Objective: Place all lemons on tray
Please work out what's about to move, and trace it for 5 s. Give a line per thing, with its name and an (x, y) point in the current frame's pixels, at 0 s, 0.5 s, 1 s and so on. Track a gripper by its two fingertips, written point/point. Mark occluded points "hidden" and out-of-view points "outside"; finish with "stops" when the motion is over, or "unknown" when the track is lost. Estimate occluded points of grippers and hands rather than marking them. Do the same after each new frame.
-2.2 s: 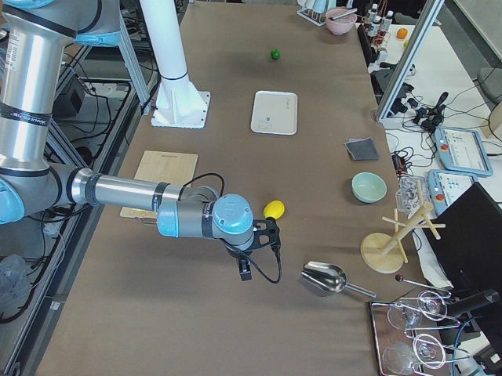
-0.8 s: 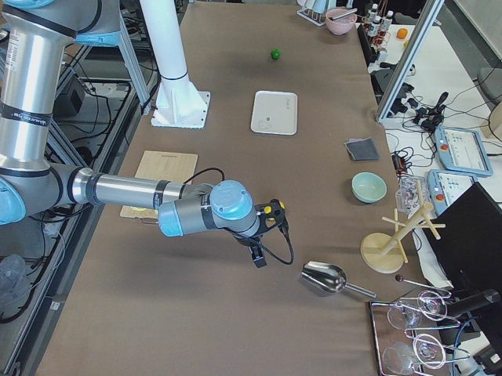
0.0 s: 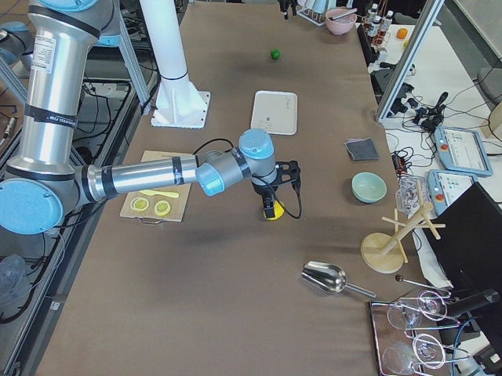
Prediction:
green lime: (275, 54) (275, 54) (275, 54) (275, 54) (276, 54) (277, 55) (276, 66) (274, 84) (272, 99) stops
robot's left gripper: (292, 18)/(284, 22) (283, 43)/(276, 48) (283, 47)/(276, 53) (281, 50)/(273, 56) (278, 53)/(270, 58) (276, 58)/(271, 61) (281, 67)/(277, 69) (275, 91)/(271, 93) (279, 85)/(273, 87) (287, 60)/(280, 62) (287, 55)/(280, 57)
robot's right gripper: (269, 193)/(272, 216) (269, 186)/(271, 206) (269, 185)/(271, 206) (269, 185)/(271, 205) (269, 185)/(271, 205) (269, 185)/(272, 205) (269, 185)/(272, 206) (269, 188)/(272, 208) (271, 187)/(274, 207) (269, 194)/(275, 213) (273, 194)/(281, 211)

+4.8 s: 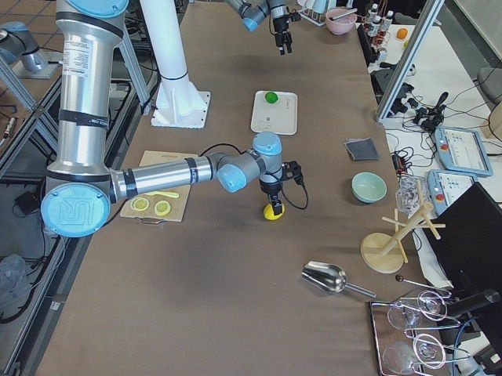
yellow lemon: (274, 210) (274, 210) (275, 205) (278, 197) (280, 187) (281, 150) (282, 137) (282, 126) (282, 119) hidden hidden
robot's left gripper: (287, 56)/(281, 58) (287, 55)/(281, 57) (287, 55)/(281, 58) (287, 56)/(281, 58) (287, 56)/(280, 58) (287, 56)/(281, 58) (287, 56)/(281, 58) (287, 56)/(281, 58) (287, 56)/(280, 58) (289, 52)/(283, 54) (300, 32)/(292, 37)
robot's right gripper: (271, 197)/(277, 214) (273, 193)/(281, 210) (270, 204)/(279, 220) (269, 209)/(276, 221) (276, 186)/(280, 198) (279, 147)/(277, 158) (277, 123)/(273, 132) (279, 113)/(274, 122) (281, 103)/(276, 116) (281, 117)/(281, 130) (280, 153)/(286, 171)

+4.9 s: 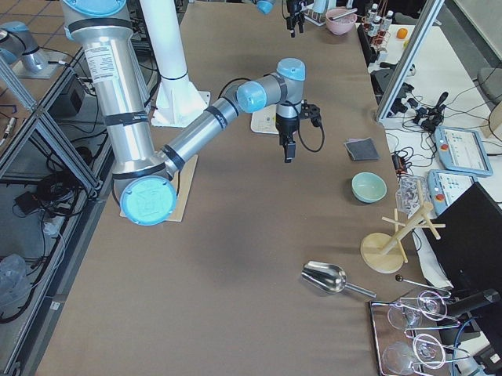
robot's left gripper: (298, 36)/(291, 40) (305, 15)/(296, 20) outside/(296, 2) outside/(283, 4) outside/(282, 5) stops
robot's right gripper: (282, 147)/(287, 163) (256, 205)/(263, 228) (245, 245)/(251, 272) (239, 260)/(244, 289) (240, 260)/(244, 289) (245, 253)/(247, 282) (247, 251)/(247, 279) (247, 248)/(247, 277) (244, 250)/(244, 279) stops

